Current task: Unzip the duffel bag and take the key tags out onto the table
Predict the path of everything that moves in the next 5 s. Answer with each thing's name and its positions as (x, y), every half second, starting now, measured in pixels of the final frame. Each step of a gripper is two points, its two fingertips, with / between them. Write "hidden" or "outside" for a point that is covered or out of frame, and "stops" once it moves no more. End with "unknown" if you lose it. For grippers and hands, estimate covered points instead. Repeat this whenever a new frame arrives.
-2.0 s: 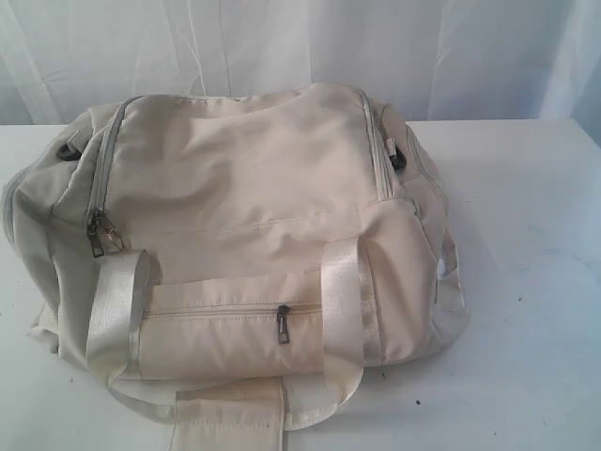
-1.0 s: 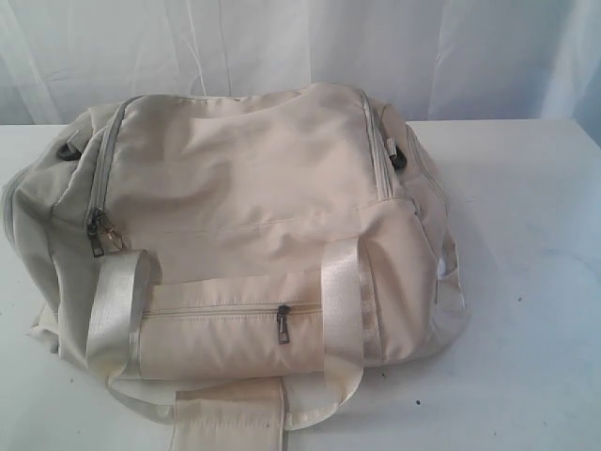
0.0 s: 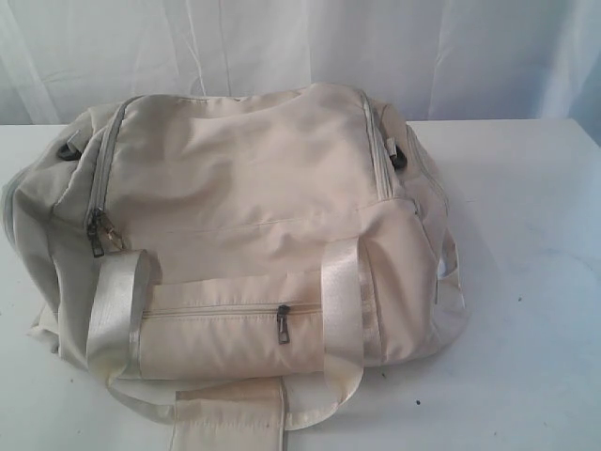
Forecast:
beige duffel bag: (235, 244) (235, 244) (235, 244) (235, 244) (235, 244) (235, 244) (235, 244) (239, 248) (251, 257) (282, 271) (298, 277)
robot's right gripper: outside outside outside outside (418, 163)/(418, 163) (182, 186)/(182, 186) (286, 184)/(342, 146) (349, 214)/(384, 190) (397, 231)/(401, 227) (457, 252)/(461, 248) (469, 256)/(485, 240)

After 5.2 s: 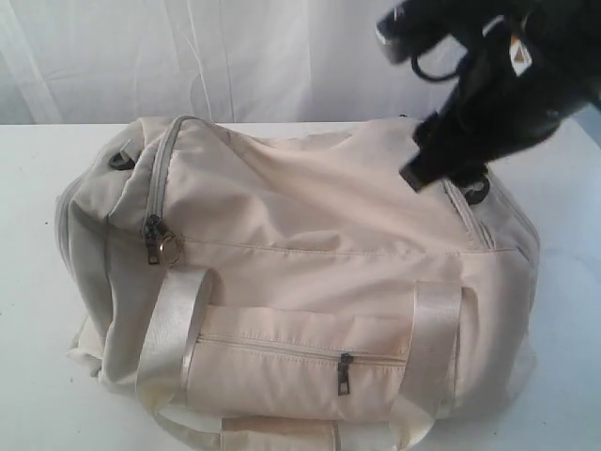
robot's left gripper: outside outside/(3, 325) outside/(10, 326) outside/(11, 326) outside/(11, 326) outside/(11, 326) outside/(11, 326) outside/(11, 326) outside/(12, 325) outside/(28, 290) outside/(29, 290)
robot's right gripper: (439, 191)/(494, 144) (154, 265)/(196, 215) (150, 284)/(183, 231) (164, 260)/(170, 251) (158, 226)/(158, 224) (156, 220)/(157, 219) (161, 240)/(162, 238) (160, 273)/(173, 251) (164, 251)/(165, 249) (169, 210)/(170, 207) (183, 201)/(183, 198)

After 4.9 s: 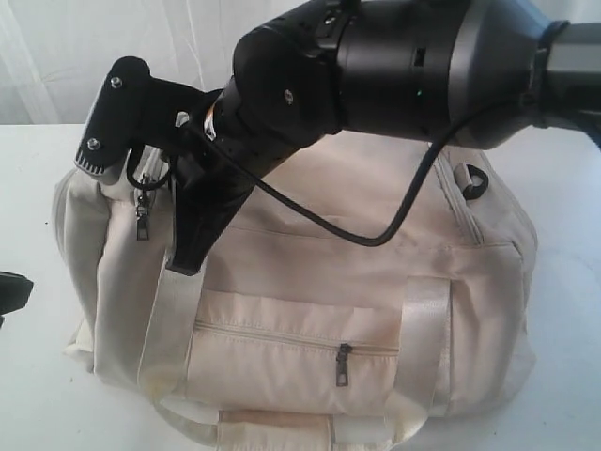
robot's left gripper: outside/(29, 290) outside/(29, 290) (7, 257)/(61, 281) (63, 231)/(121, 250) (120, 238)/(170, 258) (147, 250)/(150, 251) (145, 258)/(149, 259) (145, 258)/(149, 258) (146, 247)/(149, 248) (146, 234)/(149, 234) (135, 203)/(139, 203)
robot's right gripper: (183, 202)/(184, 200) (194, 221)/(196, 219) (188, 202)/(189, 200) (185, 197)/(185, 196) (172, 173)/(173, 172) (175, 162)/(175, 161) (163, 136)/(164, 135) (166, 111)/(167, 110) (189, 88)/(190, 87) (199, 91)/(200, 90) (219, 106)/(220, 106)

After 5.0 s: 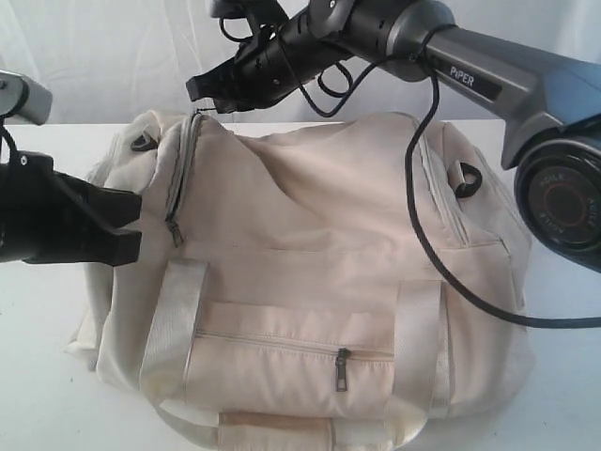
robot's left gripper: (135, 203)/(139, 203) (159, 148)/(207, 161) (198, 177)/(205, 179) (193, 185)/(201, 187) (155, 181)/(163, 182) (147, 184)/(155, 185) (147, 184)/(155, 185) (150, 192)/(158, 193) stops
robot's right gripper: (219, 106)/(220, 106) (203, 115)/(204, 114) (214, 110)/(215, 110) (215, 105)/(216, 105) (222, 111)/(223, 110) (245, 125)/(246, 125) (278, 131)/(279, 131) (324, 123)/(325, 123) (374, 102)/(375, 102) (430, 77)/(431, 77) (460, 102)/(461, 102)

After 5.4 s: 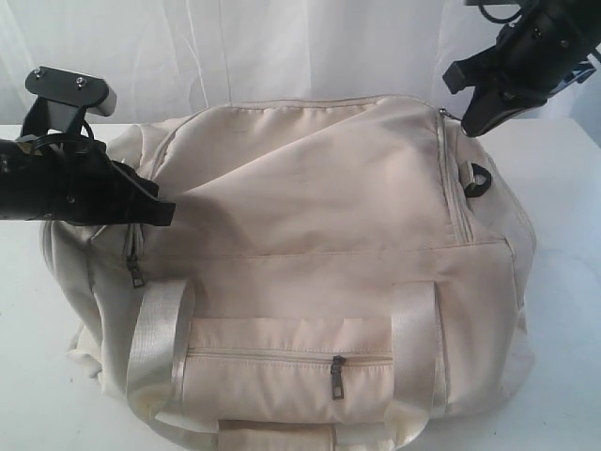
robot's left gripper: (150, 191)/(158, 192) (149, 191)/(157, 192) (149, 191)/(157, 192) (149, 191)/(157, 192) (149, 191)/(157, 192) (148, 177)/(156, 178) (137, 150)/(181, 158) (137, 150)/(181, 158) (137, 150)/(181, 158) (138, 146)/(182, 155) (105, 98)/(151, 113)
robot's right gripper: (466, 131)/(467, 131) (463, 146)/(464, 146) (461, 199)/(462, 199) (494, 289)/(495, 289) (490, 300)/(499, 298) (463, 89)/(519, 82) (404, 125)/(448, 127) (404, 125)/(445, 125) (384, 131)/(427, 137) (384, 139)/(386, 140) (372, 416)/(374, 414)

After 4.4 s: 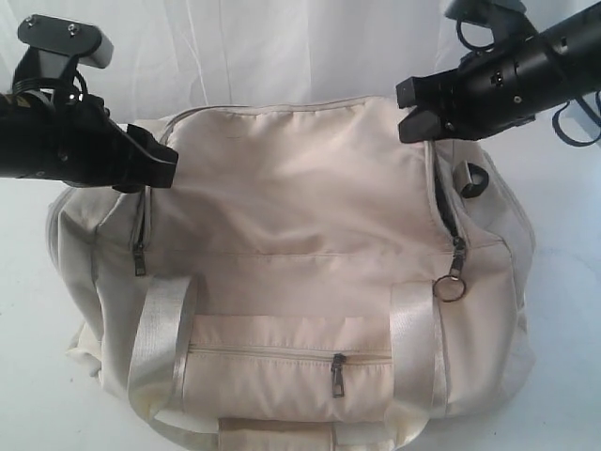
beige duffel bag: (293, 265) (293, 269) (293, 280) stops
bunch of colourful key tags: hidden (284, 237) (284, 237) (284, 237) (284, 237) (284, 237) (284, 237) (284, 237) (284, 237) (292, 221) (313, 181)
robot's left gripper: (137, 151)/(181, 159) (102, 81)/(149, 95) (132, 128)/(175, 141) (227, 190)/(246, 195) (232, 291)/(234, 292) (164, 374)/(166, 376) (103, 449)/outside (89, 326)/(92, 329) (10, 325)/(13, 328) (12, 320)/(15, 324) (12, 320)/(15, 323)
robot's right gripper: (399, 133)/(405, 134) (344, 320)/(345, 318) outside outside outside outside outside (319, 176)/(362, 151) (240, 252)/(277, 207) (251, 281)/(285, 243) (259, 246)/(268, 238)

